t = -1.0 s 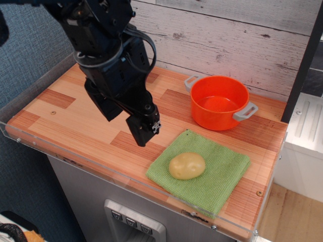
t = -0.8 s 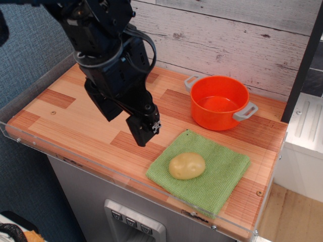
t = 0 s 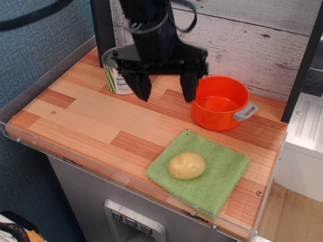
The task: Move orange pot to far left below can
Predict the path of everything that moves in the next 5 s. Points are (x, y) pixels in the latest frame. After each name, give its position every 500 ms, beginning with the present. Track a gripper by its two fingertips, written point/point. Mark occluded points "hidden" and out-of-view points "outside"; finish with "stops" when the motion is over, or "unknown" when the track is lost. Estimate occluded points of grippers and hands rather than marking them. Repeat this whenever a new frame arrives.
orange pot with grey handles: (220, 103) (220, 103) (220, 103) (219, 103) (217, 104) (202, 81) (144, 72) (82, 80) (57, 93) (53, 106) (48, 111)
black robot gripper: (145, 100)/(189, 101) (168, 96)/(207, 87) (177, 106)/(212, 97) (182, 116)/(209, 107) (188, 117)/(200, 108) (173, 98)/(183, 88) (113, 88)/(122, 77) (52, 98)/(62, 87) (27, 110)/(37, 100) (25, 123)/(35, 114) (19, 127)/(34, 118)

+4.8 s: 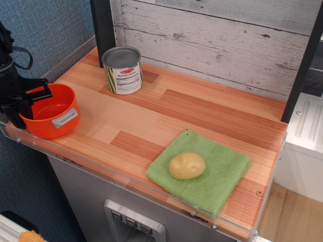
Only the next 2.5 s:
black robot gripper: (22, 128)/(31, 119) (14, 125)/(39, 117) (3, 113)/(35, 106) (32, 92)/(68, 88) (73, 77)/(112, 76) (132, 70)/(171, 74)

